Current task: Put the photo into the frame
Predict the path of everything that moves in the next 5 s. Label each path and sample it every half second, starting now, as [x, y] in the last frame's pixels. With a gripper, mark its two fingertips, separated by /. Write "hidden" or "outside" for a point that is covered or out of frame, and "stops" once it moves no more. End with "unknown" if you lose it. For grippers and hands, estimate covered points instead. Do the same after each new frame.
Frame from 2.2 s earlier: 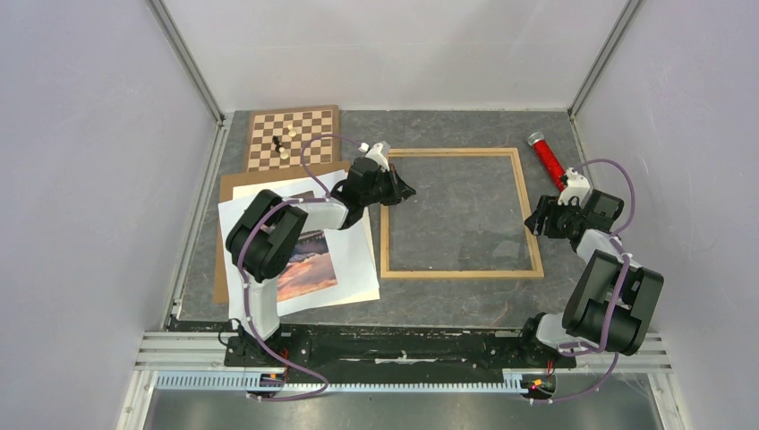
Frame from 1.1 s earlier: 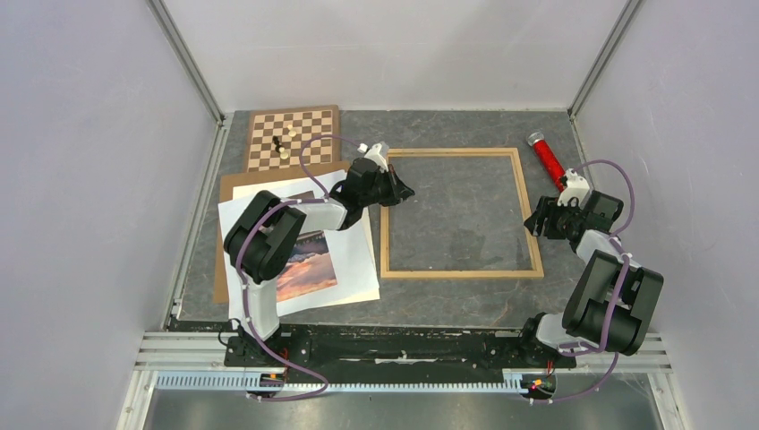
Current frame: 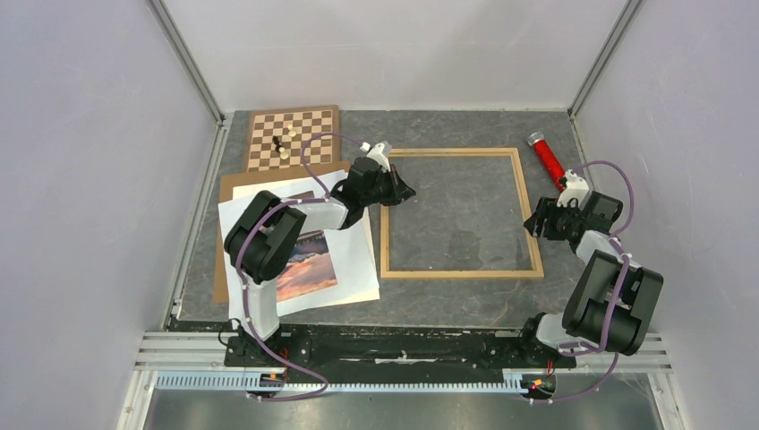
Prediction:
robot's right gripper: [525, 222]/[544, 223] [526, 223]/[545, 223] [528, 240]/[548, 237] [530, 252]/[550, 246] [531, 253]/[551, 247] [530, 253]/[549, 247] [522, 254]/[542, 246] [518, 257]/[537, 248] [517, 258]/[536, 249] [517, 258]/[536, 249] [520, 248]/[540, 240]

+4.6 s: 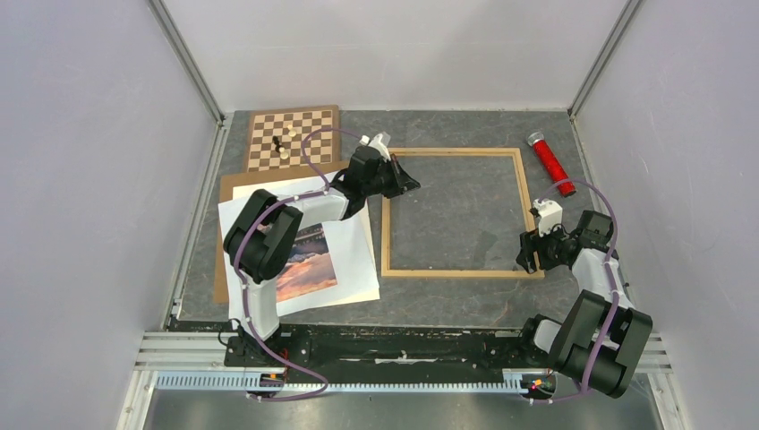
robot's right gripper: [517, 258]/[536, 249] [522, 242]/[543, 235] [524, 196]/[547, 194] [518, 147]/[540, 145] [514, 151]/[535, 147] [516, 154]/[536, 150] [517, 156]/[538, 151] [518, 159]/[539, 153] [517, 166]/[538, 161] [521, 183]/[542, 176] [513, 231]/[529, 218]

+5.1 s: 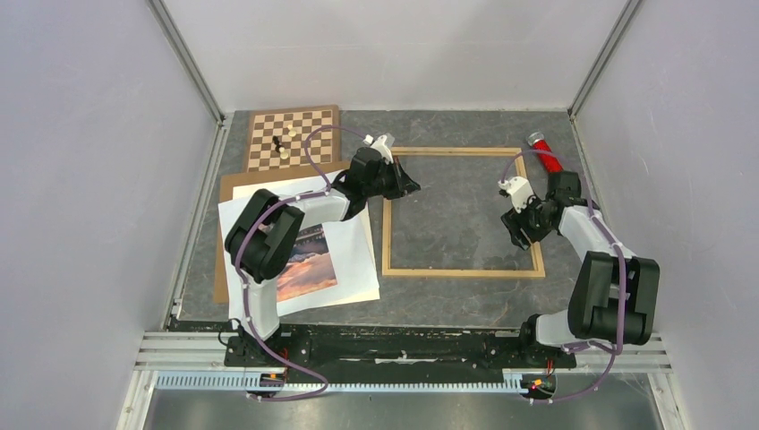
robot's right gripper: [513, 241]/[528, 227] [518, 261]/[532, 245] [522, 262]/[536, 246] [522, 256]/[538, 241] [527, 227]/[549, 220] [522, 227]/[543, 225] stops

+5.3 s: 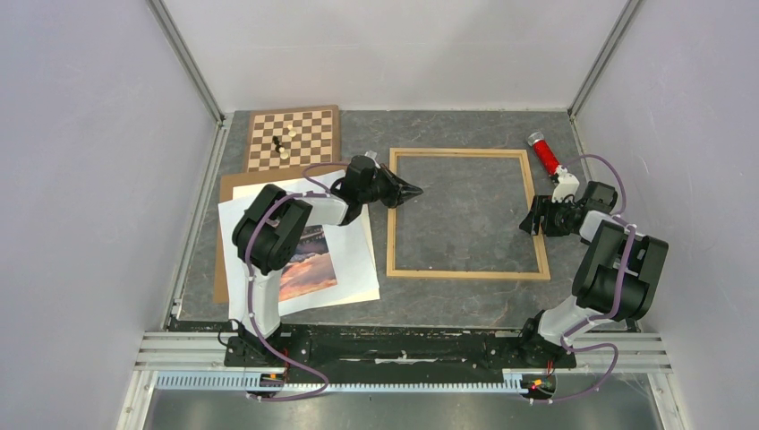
robot's right gripper: [520, 225]/[539, 225] [523, 225]/[542, 226] [527, 220]/[546, 223] [530, 219]/[549, 223] [532, 219]/[551, 222] [537, 225]/[557, 227] [542, 242]/[563, 240] [542, 249]/[564, 245] [542, 246]/[564, 244] [542, 224]/[564, 226] [532, 230]/[552, 232]

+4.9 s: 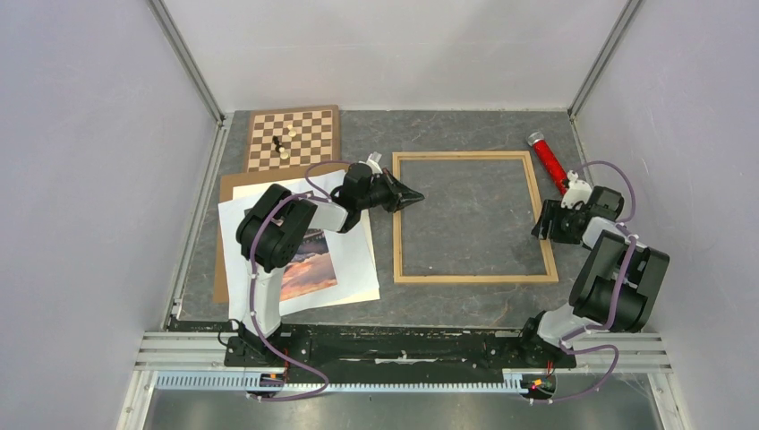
wooden picture frame: [468, 216] [463, 214] [454, 212] stops
clear glass pane: [468, 215] [463, 214] [454, 212] stops
robot's left gripper: [423, 197]/[423, 197] [420, 200]/[420, 200] [404, 200]/[404, 200] [401, 204]/[401, 204] [404, 200]/[404, 200] [404, 200]/[404, 200] [404, 200]/[404, 200] [407, 195]/[407, 195] [407, 179]/[407, 179] [407, 178]/[407, 178] [400, 195]/[400, 195]
robot's right gripper: [533, 231]/[553, 233] [525, 228]/[543, 228] [512, 227]/[529, 226] [509, 233]/[526, 230] [509, 236]/[528, 231] [508, 232]/[532, 228] [524, 209]/[548, 210] [525, 213]/[548, 216] [522, 225]/[544, 227] stops

